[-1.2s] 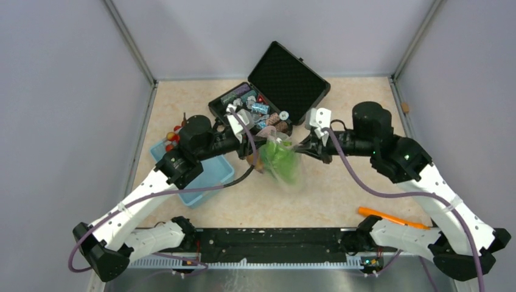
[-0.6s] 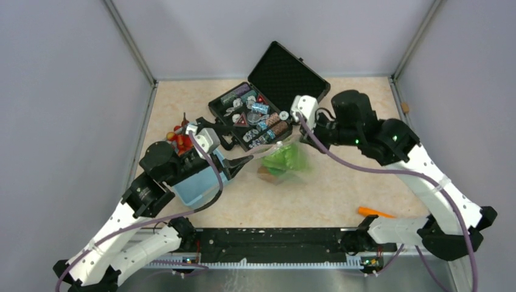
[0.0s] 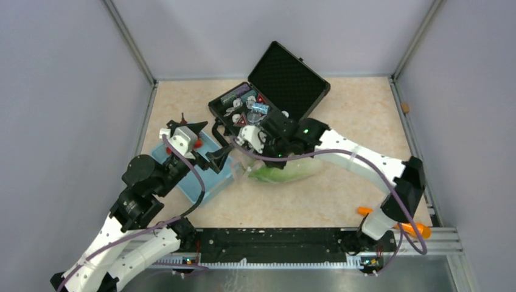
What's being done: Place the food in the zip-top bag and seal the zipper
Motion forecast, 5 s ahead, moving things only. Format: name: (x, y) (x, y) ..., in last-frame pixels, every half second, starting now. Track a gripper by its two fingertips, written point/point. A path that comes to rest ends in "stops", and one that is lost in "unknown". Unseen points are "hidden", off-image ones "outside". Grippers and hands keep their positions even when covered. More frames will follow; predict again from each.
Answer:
clear zip-top bag of vegetables: (277, 168) (261, 163) (263, 162) (274, 171) (279, 173) stops
robot's left gripper: (210, 123)/(234, 142) (214, 125)/(237, 144) (230, 127)/(249, 149) (254, 131)/(264, 158) (262, 147)/(268, 175) (265, 155)/(272, 172) (268, 166)/(268, 166) (269, 166)/(269, 166) (270, 168)/(270, 168) (270, 164)/(270, 164) (271, 156)/(271, 156)
robot's right gripper: (268, 165)/(268, 165) (285, 143)/(286, 143) (292, 148)/(292, 147) (294, 152)/(294, 152) (292, 145)/(292, 145) (291, 144)/(292, 144) (291, 148)/(294, 140) (281, 149)/(283, 134) (275, 160)/(274, 150) (277, 156)/(277, 155) (285, 151)/(285, 150)

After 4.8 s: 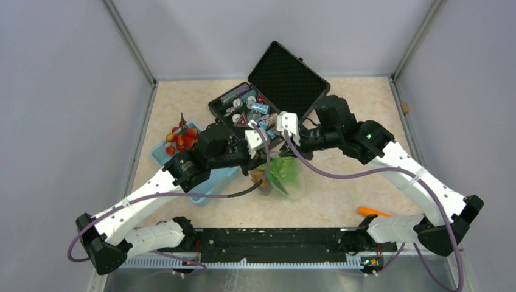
clear zip-top bag of vegetables: (279, 173) (278, 169) (277, 169) (270, 158) (268, 151) (267, 152) stops
robot's left gripper: (270, 158)/(270, 158) (273, 154)/(273, 154) (270, 152)/(270, 152) (258, 147)/(258, 147) (251, 129)/(251, 129) (239, 125)/(245, 127) (230, 127)/(239, 130) (223, 133)/(233, 134) (220, 141)/(229, 142) (218, 139)/(231, 141) (209, 127)/(231, 131)
robot's right gripper: (281, 152)/(281, 151) (290, 151)/(290, 149) (297, 149)/(298, 148) (316, 145)/(317, 142) (298, 150)/(304, 144) (289, 147)/(295, 141) (287, 148)/(292, 143) (286, 149)/(291, 144) (286, 150)/(291, 144) (286, 150)/(292, 144) (292, 142)/(300, 136)

